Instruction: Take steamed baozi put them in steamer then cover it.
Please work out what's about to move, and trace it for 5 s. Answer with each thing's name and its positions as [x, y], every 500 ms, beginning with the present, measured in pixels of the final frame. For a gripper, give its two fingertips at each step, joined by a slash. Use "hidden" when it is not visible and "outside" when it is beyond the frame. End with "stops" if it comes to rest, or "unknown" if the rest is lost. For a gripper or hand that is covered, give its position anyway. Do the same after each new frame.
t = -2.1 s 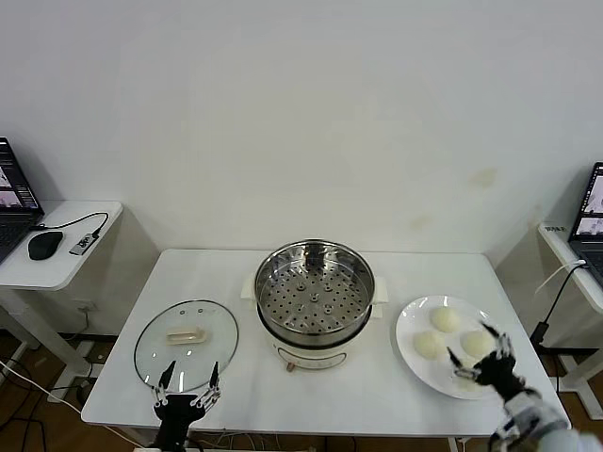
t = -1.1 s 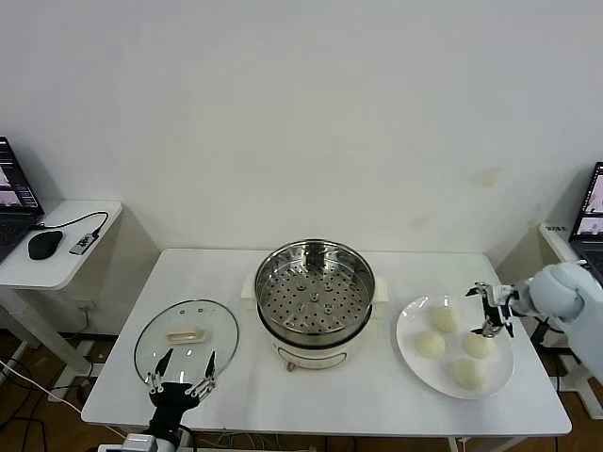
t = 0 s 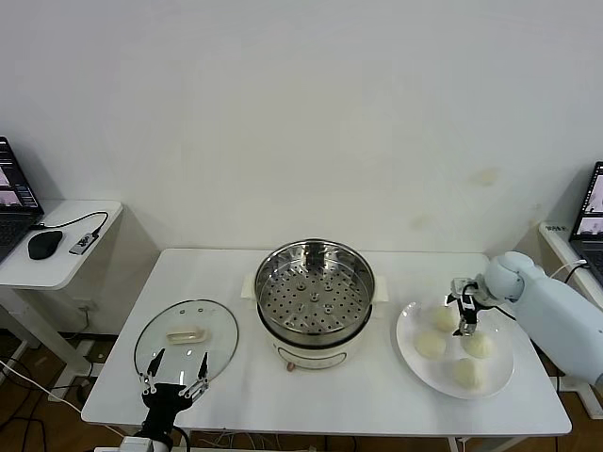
white baozi: [445, 319] [445, 316] [444, 307] [425, 274] [372, 248] [328, 249] [312, 264] [311, 269] stops
robot's left gripper: [166, 348]/[208, 352] [164, 349]/[207, 354] [166, 349]/[209, 354] [169, 350]/[210, 352] [163, 347]/[204, 347] [157, 344]/[199, 344] [157, 343]/[199, 342] [157, 341]/[199, 341] stops
robot's right gripper: [446, 306]/[451, 336] [446, 309]/[450, 330] [447, 297]/[451, 316] [414, 246]/[418, 267] [354, 226]/[364, 246] [311, 249]/[328, 264] [301, 263]/[320, 272] [299, 263]/[325, 273] [314, 240]/[343, 260] [381, 247]/[400, 280] [430, 287]/[444, 323]

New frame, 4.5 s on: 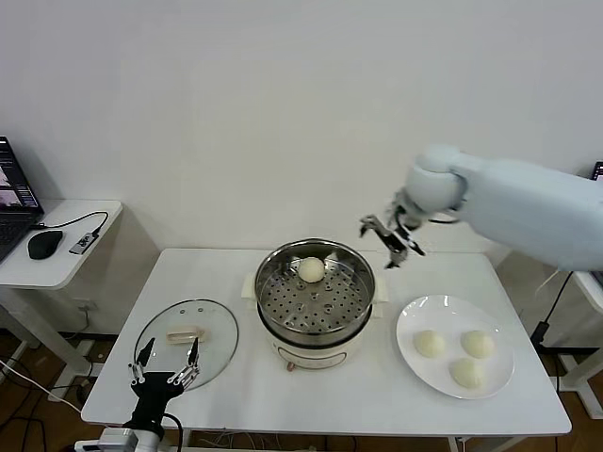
white baozi: [429, 344] [429, 344] [429, 344] [429, 344] [429, 344] [431, 321] [404, 271] [330, 253] [286, 278] [279, 290] [279, 291]
robot's right gripper: [381, 247]/[400, 280] [430, 287]/[444, 323] [438, 318]/[450, 352] [427, 328]/[437, 361] [428, 332]/[434, 358] [435, 303]/[440, 328] [394, 246]/[397, 274] [319, 247]/[322, 274] [284, 272]/[284, 298] [279, 279]/[279, 305] [292, 262]/[294, 295]

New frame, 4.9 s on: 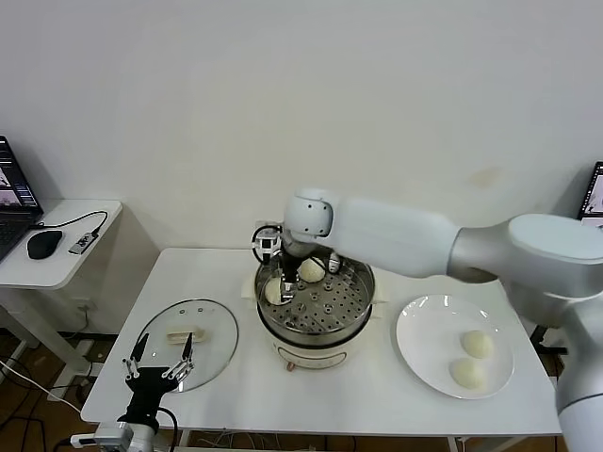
white baozi: [467, 373] [467, 373] [467, 373] [467, 372] [467, 371] [466, 370] [457, 340] [442, 289] [388, 259] [334, 273] [314, 301]
robot's right gripper: [284, 267]/[285, 300] [352, 259]/[360, 295] [434, 297]/[447, 334] [464, 339]/[481, 376] [463, 355]/[479, 391] [463, 360]/[474, 389] [461, 351]/[469, 376] [445, 284]/[449, 309] [373, 238]/[380, 264] [315, 268]/[333, 290] [299, 303]/[323, 316]

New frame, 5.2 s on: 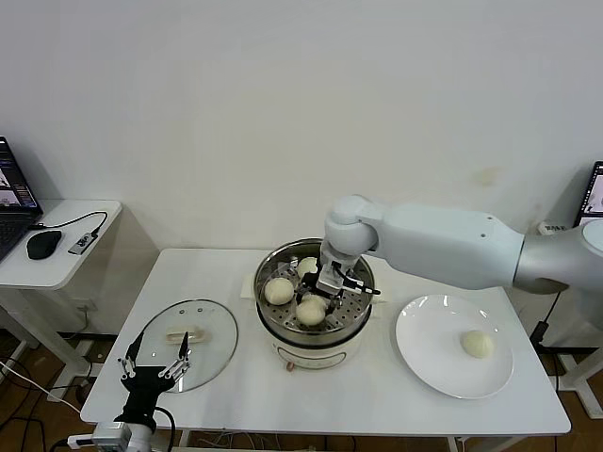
white baozi: [478, 344] [478, 344] [478, 344] [478, 344] [478, 344] [478, 344] [478, 344] [477, 342] [457, 324] [411, 284] [365, 245]
robot's left gripper: [145, 331]/[188, 331] [147, 332]/[191, 332] [147, 328]/[190, 329] [155, 327]/[198, 329] stops
robot's right gripper: [298, 309]/[324, 320] [299, 314]/[329, 324] [319, 272]/[350, 293] [399, 254]/[416, 287] [462, 287]/[474, 321] [483, 316]/[492, 350] [478, 324]/[485, 357] [474, 329]/[479, 356] [476, 324]/[480, 346] [438, 264]/[440, 288] [363, 235]/[363, 260]

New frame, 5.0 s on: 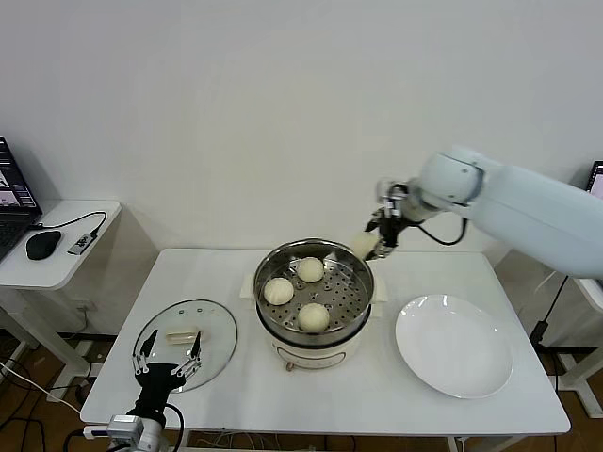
white baozi: [365, 245] [338, 266] [340, 288] stops
robot's left gripper: [159, 328]/[201, 331] [158, 329]/[200, 331] [158, 329]/[200, 331] [158, 329]/[200, 331] [155, 329]/[197, 332] [154, 332]/[196, 334] [140, 335]/[182, 346] [141, 336]/[163, 359] [159, 323]/[170, 347] [173, 311]/[180, 334] [177, 301]/[184, 324]
robot's right gripper: [363, 235]/[363, 260] [336, 262]/[336, 286] [340, 279]/[341, 303] [339, 268]/[340, 301] [340, 248]/[336, 283] [346, 231]/[326, 263] [407, 232]/[372, 254] [513, 287]/[469, 293] [568, 327]/[518, 325] [593, 344]/[540, 340] [593, 352]/[540, 348]

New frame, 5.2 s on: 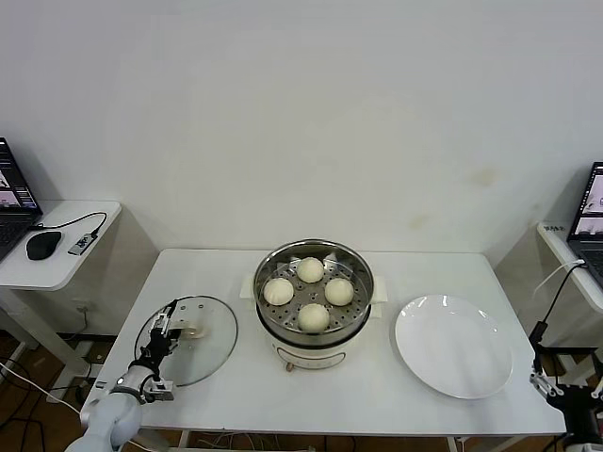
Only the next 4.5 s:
glass lid with cream handle: [186, 341] [187, 338] [180, 338] [165, 323] [165, 296] [224, 284] [284, 280] [311, 283] stops
robot's left gripper: [179, 299]/[185, 321] [183, 302]/[186, 314] [180, 308]/[181, 310] [162, 294]/[163, 297] [152, 258]/[153, 261] [218, 247]/[219, 249] [283, 241]/[283, 244] [316, 244]/[316, 246] [316, 249]/[316, 251] [317, 249]/[317, 252]
robot's right gripper: [592, 354]/[539, 350] [587, 356]/[534, 353] [582, 356]/[530, 353] [573, 354]/[521, 352] [558, 351]/[508, 351] [532, 353]/[485, 354] [518, 355]/[472, 357] [514, 358]/[469, 360] [511, 360]/[466, 363] [509, 361]/[465, 364]

